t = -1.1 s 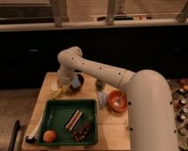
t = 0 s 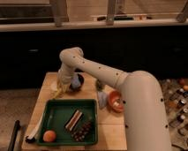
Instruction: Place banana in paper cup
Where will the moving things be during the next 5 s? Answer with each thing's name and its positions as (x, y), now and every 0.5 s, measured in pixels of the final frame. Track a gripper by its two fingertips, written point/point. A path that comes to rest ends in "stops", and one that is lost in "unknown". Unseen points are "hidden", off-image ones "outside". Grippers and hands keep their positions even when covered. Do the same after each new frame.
yellow banana: (59, 92) (58, 90) (56, 87) (55, 85) (54, 84) (55, 84) (55, 84) (56, 85) stops
robot's right gripper: (61, 91)/(59, 90) (59, 90)/(58, 89) (58, 87)/(56, 86) (57, 85)/(55, 83) (56, 83)/(54, 82) (57, 84)/(54, 82) (61, 87)/(50, 78) (64, 88)/(50, 77) (65, 88)/(51, 76) (65, 87)/(51, 75) (65, 86)/(51, 74)

